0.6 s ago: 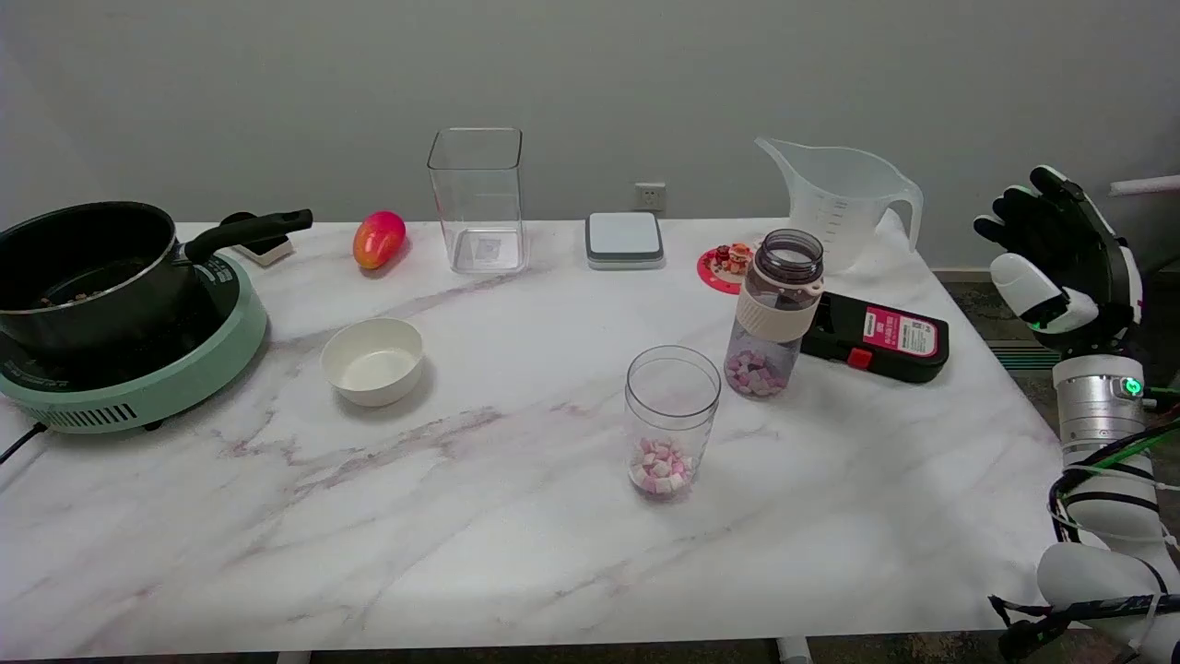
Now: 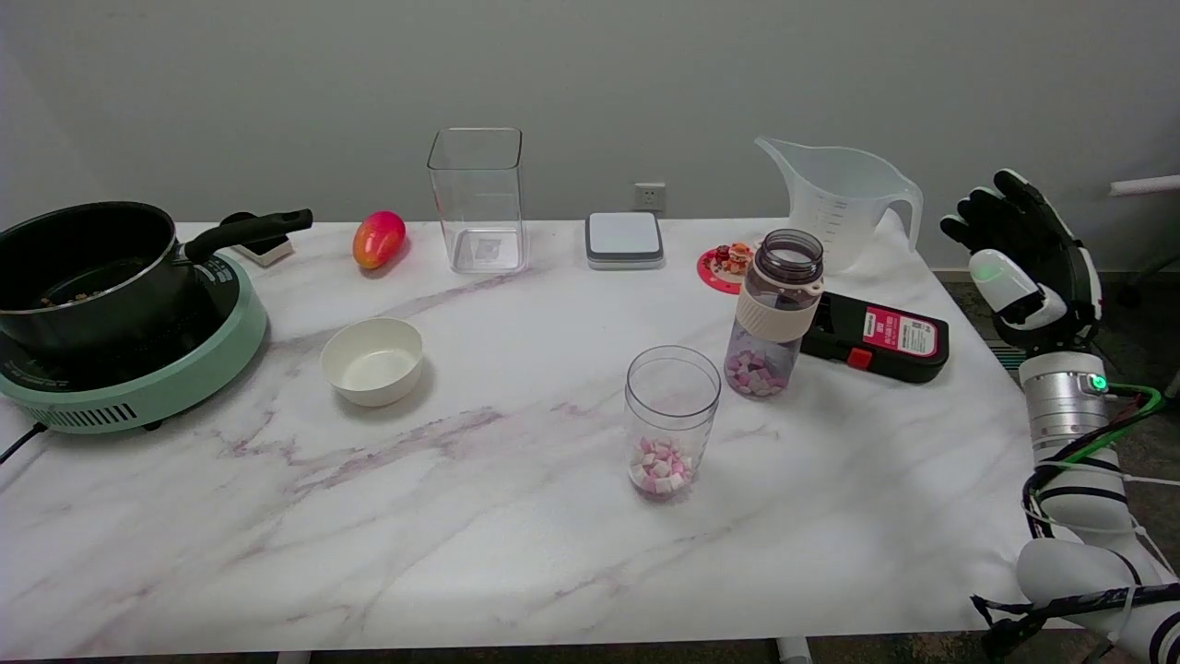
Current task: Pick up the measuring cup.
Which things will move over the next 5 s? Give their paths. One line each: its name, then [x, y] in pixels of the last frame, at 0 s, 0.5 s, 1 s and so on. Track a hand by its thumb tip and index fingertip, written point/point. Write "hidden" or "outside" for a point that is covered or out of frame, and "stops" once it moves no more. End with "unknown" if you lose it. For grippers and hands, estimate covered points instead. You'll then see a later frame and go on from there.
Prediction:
five-fingered robot hand: [977, 260]/[999, 175] [932, 228]/[960, 121] [886, 196]/[920, 66] [810, 203]/[846, 49] [703, 294]/[730, 118] [677, 387]/[699, 167] [711, 446]/[723, 193] [715, 444]/[731, 218] [708, 440]/[725, 239] [684, 429]/[708, 266] [676, 460]/[693, 299]

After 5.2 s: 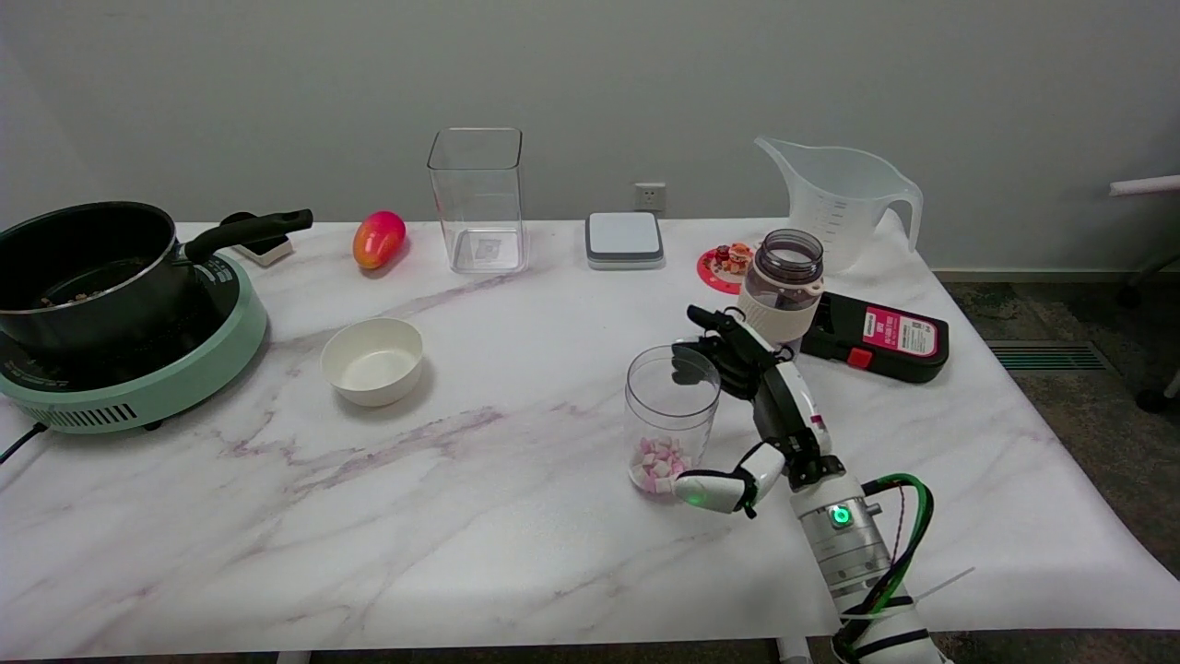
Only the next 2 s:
clear cup with pink candies: [671, 421] [668, 421] [667, 422] [671, 427] [694, 430]
five-fingered robot hand: [678, 485]/[690, 312] [656, 482]/[670, 324] [637, 478]/[655, 338] [634, 468]/[657, 357] [657, 454]/[679, 363]

